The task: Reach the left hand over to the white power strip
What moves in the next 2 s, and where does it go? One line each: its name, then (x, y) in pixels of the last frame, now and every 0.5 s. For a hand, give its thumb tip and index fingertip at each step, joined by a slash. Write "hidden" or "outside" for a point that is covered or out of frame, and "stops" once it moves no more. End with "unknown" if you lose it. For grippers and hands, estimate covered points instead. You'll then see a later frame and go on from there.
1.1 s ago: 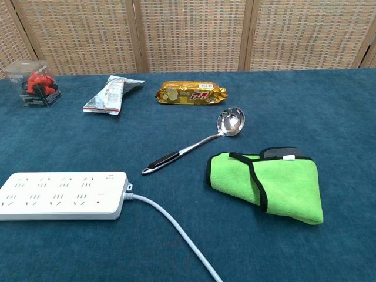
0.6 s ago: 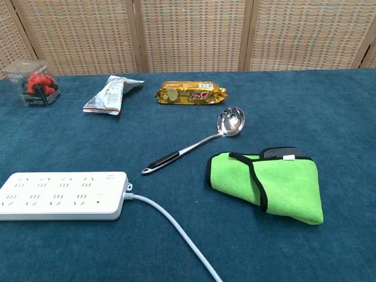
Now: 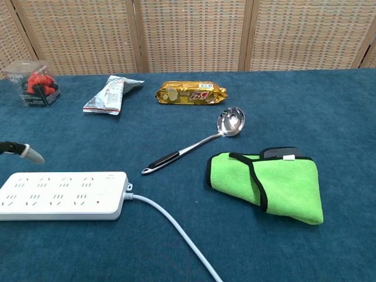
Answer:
left robot hand: (0, 170)/(43, 162) (46, 185)/(86, 180) (67, 190)/(102, 187) (70, 192)/(104, 191) (39, 147)/(80, 137)

